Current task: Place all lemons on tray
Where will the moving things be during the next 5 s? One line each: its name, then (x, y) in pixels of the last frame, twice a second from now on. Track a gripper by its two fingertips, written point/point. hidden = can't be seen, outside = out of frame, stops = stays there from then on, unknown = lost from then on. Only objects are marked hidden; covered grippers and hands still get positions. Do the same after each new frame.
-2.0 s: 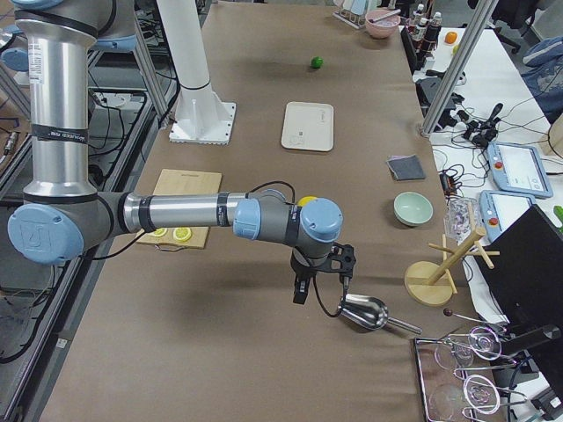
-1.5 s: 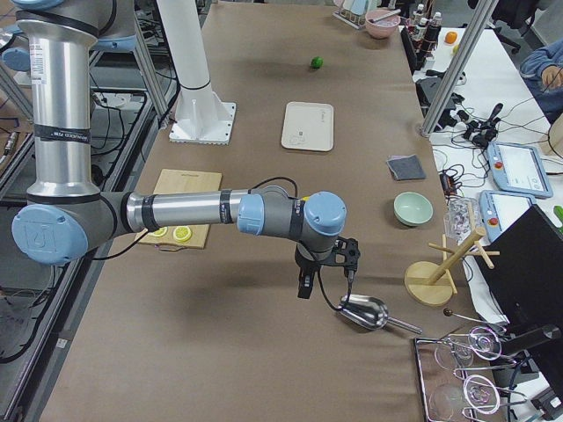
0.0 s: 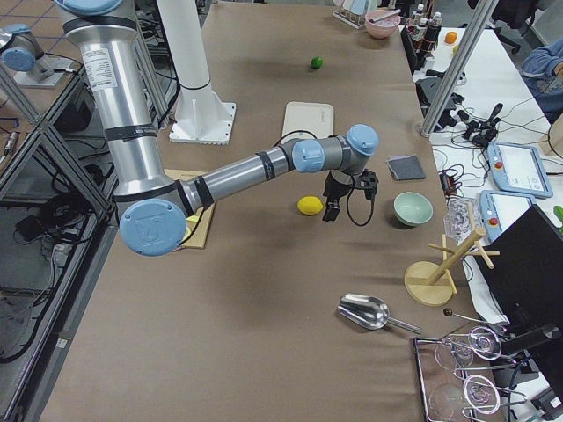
yellow lemon: (310, 206) (310, 206) (310, 206) (310, 206) (310, 206) (310, 206) (310, 206) (310, 206) (317, 189) (320, 169) (316, 153)
left gripper: (327, 221)/(328, 211) (322, 208)/(323, 199) (320, 209)/(321, 199) (318, 211)/(319, 201) (316, 213)/(317, 202) (316, 214)/(317, 203) (316, 213)/(317, 203) (316, 213)/(317, 202) (322, 197)/(323, 186) (325, 177)/(325, 166) (322, 160)/(322, 151)
right gripper: outside outside outside outside (326, 38)/(327, 33) (326, 52)/(327, 47) (322, 57)/(323, 52) (319, 62)/(320, 56) (318, 64)/(318, 58) (319, 62)/(320, 56) (321, 59)/(322, 53)

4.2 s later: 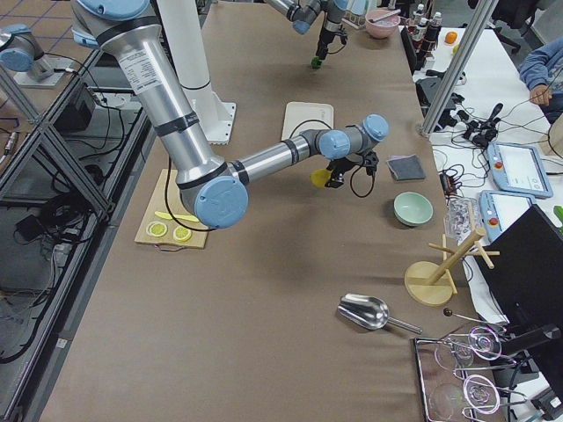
yellow lemon: (322, 178) (318, 162) (315, 146) (312, 135) stops
green lime: (317, 62) (319, 59) (321, 55) (322, 57) (318, 73) (315, 90) (312, 105) (310, 112) stops
left gripper: (327, 186)/(327, 175) (324, 169)/(324, 159) (320, 153)/(320, 143) (317, 141)/(318, 132) (317, 142)/(318, 133) (317, 143)/(318, 134) (321, 144)/(322, 135) (332, 147)/(332, 138) (336, 163)/(336, 154) (331, 198)/(330, 189) (325, 233)/(323, 224)
right gripper: (318, 64)/(318, 58) (320, 61)/(321, 55) (322, 57)/(323, 52) (322, 59)/(323, 53) (318, 75)/(318, 69) (314, 92)/(315, 86) (312, 106)/(313, 100) (311, 108)/(312, 101) (320, 89)/(321, 83) (324, 64)/(325, 58) (329, 38)/(329, 34)

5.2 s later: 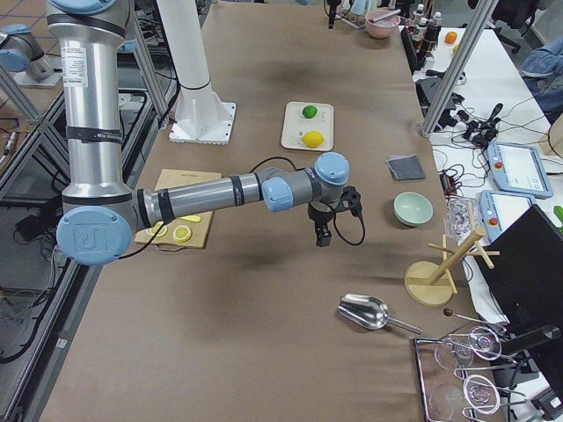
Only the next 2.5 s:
left gripper: (323, 246)/(321, 236) (328, 285)/(328, 273) (328, 309)/(329, 295) (321, 307)/(323, 293) (316, 305)/(318, 292) (314, 305)/(316, 292)
right gripper: (331, 29)/(331, 25) (325, 17)/(326, 13) (322, 9)/(323, 5) outside outside outside

